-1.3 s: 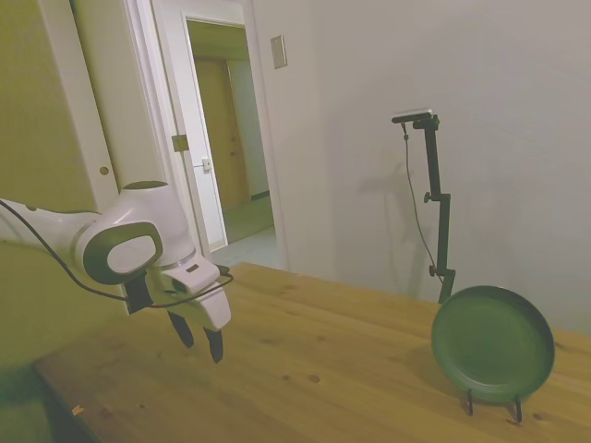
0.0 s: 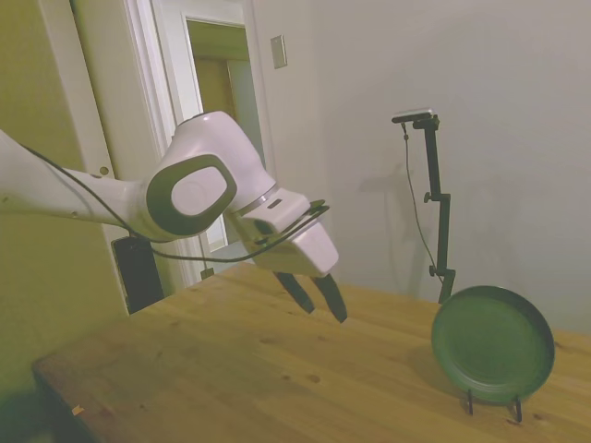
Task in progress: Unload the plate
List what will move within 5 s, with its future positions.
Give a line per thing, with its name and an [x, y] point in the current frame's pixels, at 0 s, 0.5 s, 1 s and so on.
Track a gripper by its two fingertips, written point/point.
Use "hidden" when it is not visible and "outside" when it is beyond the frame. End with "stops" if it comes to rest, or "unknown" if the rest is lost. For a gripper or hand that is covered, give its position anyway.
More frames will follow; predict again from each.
gripper: [340, 318]/[311, 310] [391, 290]/[356, 286] [423, 307]/[384, 300] [459, 304]/[416, 295] [462, 312]/[417, 302] [480, 317]/[435, 307] [473, 305]/[430, 295] [473, 310]/[430, 298] [464, 315]/[421, 302] [451, 320]/[415, 307] [449, 324]/[431, 318]

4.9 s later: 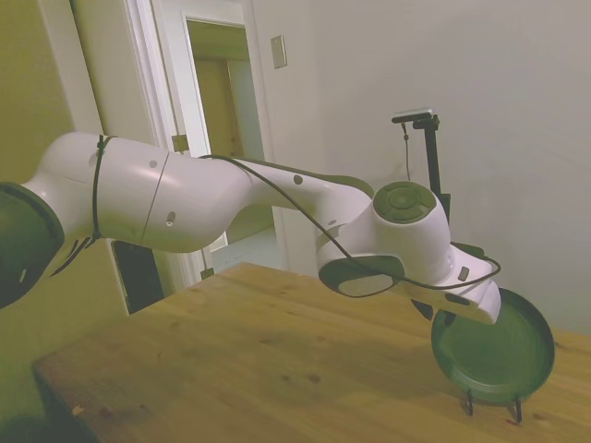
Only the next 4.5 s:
green plate: [493, 344] [490, 340] [488, 336] [485, 332] [447, 302] [393, 290] [364, 312] [360, 329] [360, 334] [359, 337]
gripper: [451, 324]/[432, 317] [441, 322]/[439, 322] [440, 321]/[440, 321] [434, 307]/[434, 307] [404, 281]/[404, 281] [341, 259]/[341, 259] [326, 288]/[326, 288] [326, 310]/[326, 310] [325, 317]/[325, 317] [327, 319]/[322, 318]

